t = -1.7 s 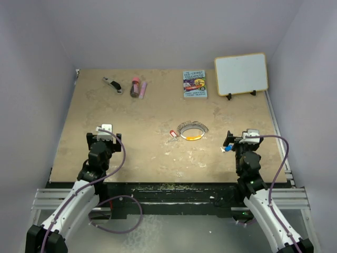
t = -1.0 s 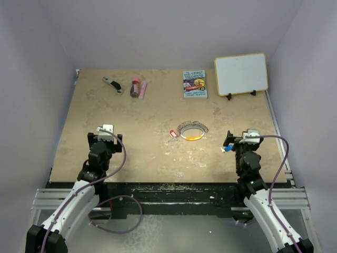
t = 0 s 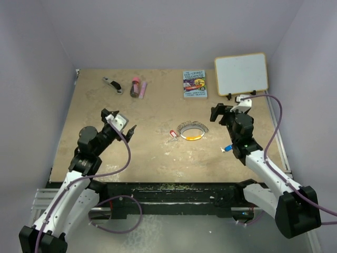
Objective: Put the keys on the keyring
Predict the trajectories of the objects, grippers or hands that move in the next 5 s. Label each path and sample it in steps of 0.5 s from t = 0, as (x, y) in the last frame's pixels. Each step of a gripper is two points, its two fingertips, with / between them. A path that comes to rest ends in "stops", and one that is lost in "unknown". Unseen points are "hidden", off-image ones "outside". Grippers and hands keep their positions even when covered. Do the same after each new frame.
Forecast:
large metal keyring with yellow grip: (193, 131) (193, 131) (193, 131) (193, 131) (193, 131) (193, 131) (193, 131) (193, 136) (194, 142) (194, 149) (194, 151)
key with red tag: (173, 136) (173, 136) (173, 136) (173, 136) (173, 136) (173, 136) (173, 136) (174, 142) (176, 151) (178, 159) (178, 162)
robot's left gripper: (119, 111)/(135, 125) (121, 112)/(136, 127) (123, 125)/(137, 139) (124, 124)/(137, 138) (126, 125)/(139, 140) stops
robot's right gripper: (212, 107)/(230, 109) (207, 112)/(224, 112) (202, 95)/(210, 94) (203, 119)/(206, 119) (199, 121)/(202, 122) (195, 118)/(198, 119) (187, 118)/(191, 119) (188, 123)/(189, 123) (184, 132)/(184, 132) (189, 139)/(193, 139) (192, 136)/(203, 135)

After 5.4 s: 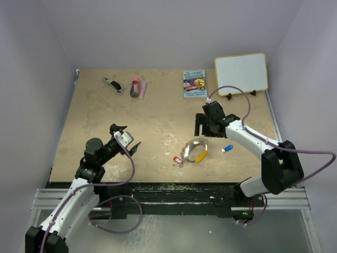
robot's right gripper: (197, 133)/(212, 135) (197, 135)/(208, 136) (188, 151)/(193, 149) (184, 159)/(189, 157) (186, 158)/(189, 157) (182, 147)/(186, 147) (185, 137)/(187, 136) (186, 147)/(188, 146) (185, 155)/(189, 154) stops

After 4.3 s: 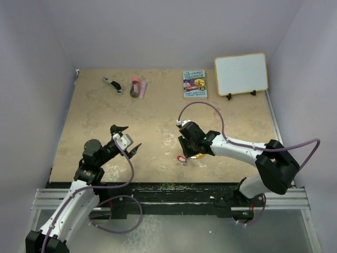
large metal keyring with yellow grip: (196, 149) (196, 150) (197, 152) (197, 153) (184, 155) (170, 157) (156, 159) (155, 159) (160, 162) (160, 156) (152, 151)
robot's left gripper: (129, 127)/(141, 143) (129, 127)/(141, 143) (129, 127)/(141, 143) (129, 127)/(141, 143) (132, 124)/(144, 141) (148, 124)/(154, 145) (152, 132)/(156, 150) (155, 142)/(155, 155) (155, 144)/(156, 156) (156, 139)/(155, 158) (157, 137)/(158, 158)
robot's right gripper: (184, 154)/(188, 152) (185, 155)/(188, 153) (185, 155)/(188, 154) (187, 154)/(187, 154) (185, 146)/(185, 146) (176, 145)/(176, 145) (159, 150)/(159, 150) (160, 152)/(160, 152) (160, 153)/(160, 153) (161, 147)/(161, 147) (158, 144)/(158, 144)

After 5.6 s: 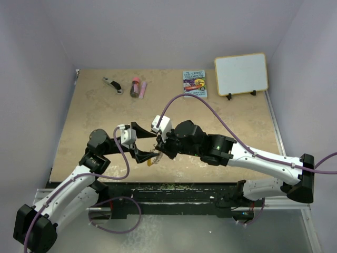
key with red tag: hidden hidden hidden hidden hidden (154, 156) (153, 156) (153, 155) (152, 155) (151, 153) (151, 149)
robot's left gripper: (157, 136)/(159, 153) (157, 137)/(158, 152) (157, 139)/(158, 151) (157, 139)/(158, 150) (158, 145)/(158, 152) (158, 147)/(158, 153) (158, 149)/(158, 152) (158, 150)/(158, 150) (158, 149)/(158, 149) (158, 148)/(158, 149) (158, 143)/(158, 143)
robot's right gripper: (156, 147)/(156, 147) (157, 147)/(157, 147) (159, 148)/(159, 148) (158, 148)/(158, 148) (158, 149)/(158, 149) (157, 150)/(157, 150) (157, 151)/(157, 151) (157, 151)/(157, 151) (156, 152)/(158, 148) (166, 135)/(173, 129) (215, 124)/(228, 127)

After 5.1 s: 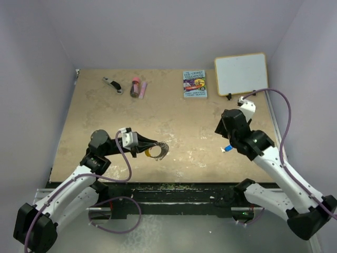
large metal keyring with yellow grip: (157, 151) (156, 150) (156, 151) (156, 151) (156, 151) (156, 151) (155, 150) (152, 133) (156, 137) (156, 139) (156, 141)
key with red tag: (151, 149) (150, 148) (151, 150) (150, 150) (150, 150) (150, 150) (151, 148) hidden (154, 137) (153, 137) (153, 141)
key with blue tag: (227, 149) (227, 149) (227, 149) (227, 149) (227, 149) (226, 149) (208, 138) (190, 139) (173, 138) (162, 142) (161, 141)
robot's left gripper: (157, 142)/(157, 143) (156, 141)/(156, 141) (157, 142)/(157, 142) (157, 143)/(157, 143) (157, 143)/(157, 143) (156, 143)/(157, 144) (156, 142)/(156, 142) (152, 124)/(152, 124) (157, 131)/(157, 132) stops
robot's right gripper: (219, 125)/(231, 129) (224, 137)/(232, 140) (223, 149)/(229, 152) (225, 148)/(229, 151) (226, 151)/(229, 153) (227, 151)/(227, 151) (212, 138)/(212, 138) (192, 137)/(192, 137) (175, 135)/(175, 135) (162, 140)/(162, 140) (161, 137)/(161, 137)

